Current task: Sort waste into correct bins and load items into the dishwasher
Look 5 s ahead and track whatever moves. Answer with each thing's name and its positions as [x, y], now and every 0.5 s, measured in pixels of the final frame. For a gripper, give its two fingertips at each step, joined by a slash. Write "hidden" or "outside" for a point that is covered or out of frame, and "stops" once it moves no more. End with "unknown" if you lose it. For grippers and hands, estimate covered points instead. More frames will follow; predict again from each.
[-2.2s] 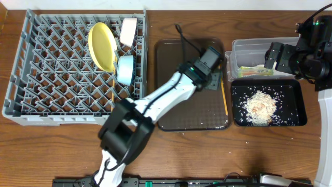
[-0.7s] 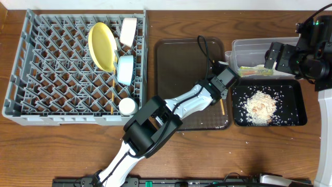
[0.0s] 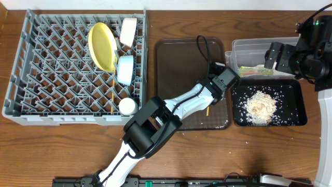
wooden chopstick: [213, 89] hidden hidden [102, 83] [108, 88] stops
robot's left gripper: [210, 85]/[212, 85] [189, 80]/[190, 80] [110, 63]/[111, 63] [101, 75]/[102, 75] [100, 78]/[110, 79] [87, 73]/[106, 72] [80, 84]/[107, 80] [85, 88]/[112, 83] [88, 88]/[116, 84] stops

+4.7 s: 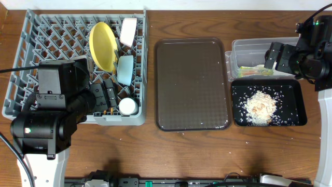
robot's left gripper: [88, 88]/[116, 84] [88, 88]/[116, 84] [85, 87]/[113, 83] [75, 75]/[105, 71] [66, 89]/[96, 85] [79, 103]/[105, 100] [83, 107]/[109, 105] stops
robot's right gripper: [266, 55]/[298, 62] [267, 55]/[298, 62] [266, 55]/[298, 62] [266, 54]/[298, 62] [266, 54]/[298, 62] [266, 55]/[298, 62] [266, 55]/[298, 62] [266, 55]/[298, 62] [268, 55]/[299, 63] [270, 55]/[303, 62] [278, 59]/[314, 64]

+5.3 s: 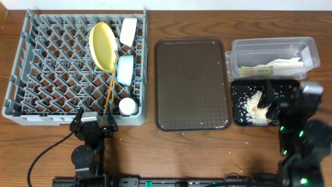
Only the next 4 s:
robot's right gripper: [265, 82]/[299, 85] [253, 100]/[283, 101] [246, 106]/[275, 106] stops

